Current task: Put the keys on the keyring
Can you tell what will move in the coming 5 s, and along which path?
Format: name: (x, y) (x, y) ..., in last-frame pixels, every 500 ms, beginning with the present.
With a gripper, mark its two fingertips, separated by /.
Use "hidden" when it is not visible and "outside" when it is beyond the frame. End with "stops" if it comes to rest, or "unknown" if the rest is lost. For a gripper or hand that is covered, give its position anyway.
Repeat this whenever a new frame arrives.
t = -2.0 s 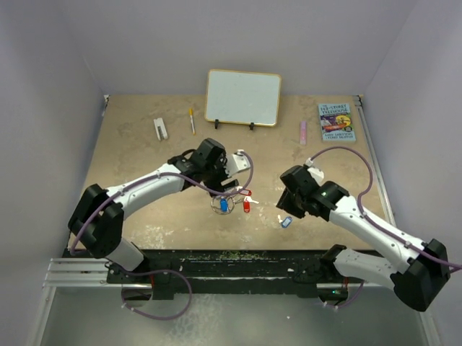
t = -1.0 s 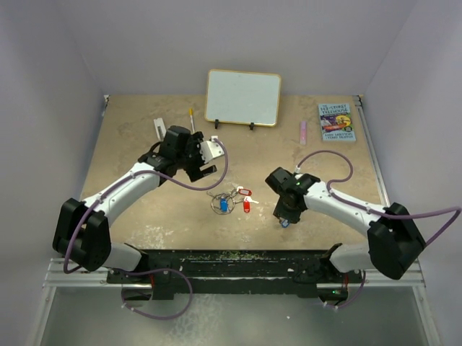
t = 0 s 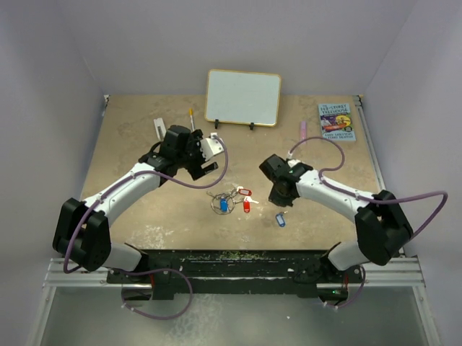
key with blue tag: (281, 219) (281, 219) (281, 219) (281, 219) (281, 219) (282, 219) (282, 214) (279, 197) (286, 190) (286, 190) hidden
robot's left gripper: (199, 147)/(208, 168) (201, 149)/(214, 167) (263, 190)/(269, 213) (277, 182)/(286, 205) (281, 196)/(286, 219) (281, 199)/(286, 219) (282, 201)/(286, 215) (282, 211)/(282, 211) (278, 199)/(279, 202) (284, 176)/(292, 188) (283, 180)/(290, 192)
robot's right gripper: (278, 204)/(278, 204) (258, 179)/(263, 180) (295, 153)/(308, 160) (311, 140)/(320, 145) (313, 143)/(317, 145) (317, 143)/(318, 143) (317, 146)/(318, 146) stops

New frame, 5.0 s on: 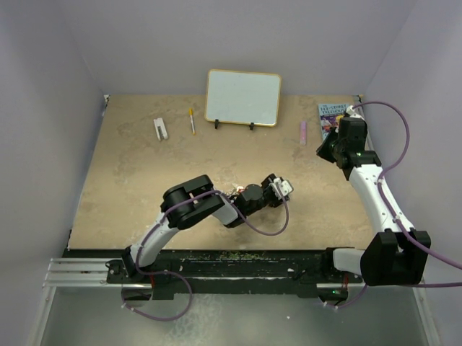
key with blue tag: hidden (286, 187) (282, 186) hidden hidden (216, 111) (168, 126) (157, 133) stops
robot's left gripper: (282, 180)/(290, 192) (285, 186)/(288, 190) (282, 188)/(282, 188) (275, 180)/(275, 180) (259, 111)/(259, 111) (213, 109)/(213, 109) (155, 119)/(155, 119) (155, 123)/(155, 123) (158, 128)/(158, 128) stops
robot's right gripper: (318, 150)/(319, 150) (318, 150)/(319, 151) (319, 152)/(320, 152) (318, 151)/(319, 151) (309, 145)/(320, 145) (281, 147)/(287, 145) (218, 176)/(223, 174) (209, 187)/(213, 185) (213, 183)/(217, 181) (208, 189)/(213, 186) (209, 194)/(212, 192)

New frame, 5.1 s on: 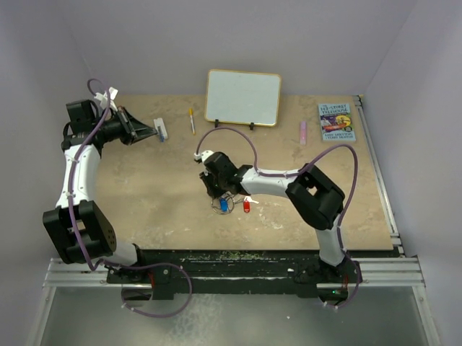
key with blue tag: (160, 135) (151, 131) (143, 128) (141, 126) (140, 126) (138, 125) (140, 129) (142, 130) (142, 130) (148, 133) (156, 137)
keyring with red and blue tagged keys: (231, 201) (195, 203) (171, 207) (194, 214) (201, 214) (201, 214) (201, 214) (201, 214) (200, 215) (200, 195) (197, 178)
robot's left gripper: (156, 130)/(156, 130) (148, 129)/(148, 129) (139, 120)/(139, 120) (138, 119)/(138, 119) (137, 119)/(137, 119) (133, 117)/(133, 117) (135, 122)/(135, 122) (137, 123)/(137, 123) (137, 123)/(137, 123) (140, 122)/(140, 122) (154, 130)/(154, 130)
robot's right gripper: (209, 194)/(211, 192) (195, 198)/(195, 198) (187, 191)/(187, 191) (204, 195)/(204, 195) (235, 189)/(244, 185) (200, 190)/(211, 185) (200, 194)/(208, 191) (203, 197)/(207, 196) (206, 201)/(208, 200) (214, 202)/(214, 202) (200, 166)/(200, 166)

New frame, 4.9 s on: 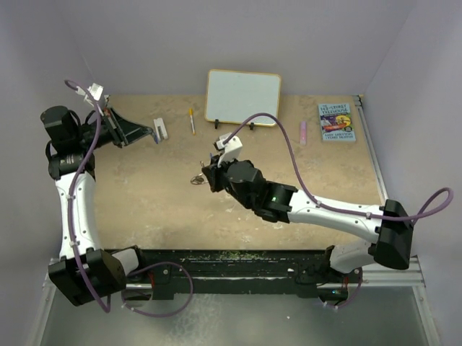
key with blue tag: (154, 136) (161, 139) (162, 139) (161, 141) (162, 142) stops
keyring with red and blue tagged keys: (201, 176) (177, 181) (167, 162) (165, 163) (165, 164) (165, 165) (165, 164) (164, 165) (162, 164) (161, 164) (161, 167)
robot's left gripper: (152, 128)/(152, 128) (158, 133)/(158, 133) (160, 137)/(160, 137) (160, 139)/(160, 139) (161, 140)/(161, 140) (161, 140)/(161, 140) (160, 139)/(160, 139) (160, 137)/(160, 137) stops
robot's right gripper: (203, 169)/(203, 169) (182, 156)/(182, 156) (165, 142)/(165, 142) (162, 143)/(162, 143) (162, 143)/(162, 143) (163, 142)/(163, 142) (164, 143)/(164, 143) (163, 144)/(163, 144) (161, 144)/(161, 144) (160, 145)/(160, 145) (159, 148)/(159, 148)

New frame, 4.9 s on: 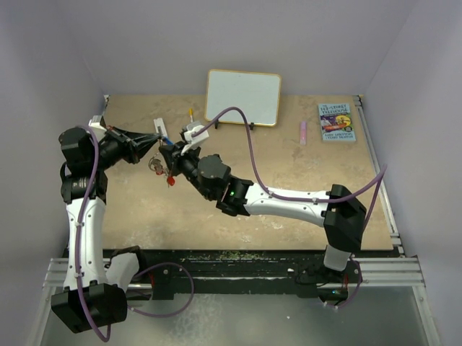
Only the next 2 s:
key with blue tag: (165, 139) (163, 141) (190, 158) (218, 176) (237, 190)
keyring with red and blue tagged keys: (161, 167) (160, 168) (184, 176) (208, 183) (222, 190)
robot's left gripper: (159, 134)/(159, 134) (159, 135)/(159, 135) (158, 144)/(160, 136) (151, 155)/(161, 139) (137, 151)/(154, 139)
robot's right gripper: (160, 148)/(160, 148) (159, 149)/(159, 149) (169, 164)/(169, 164) (233, 163)/(233, 163) (206, 182)/(218, 178)

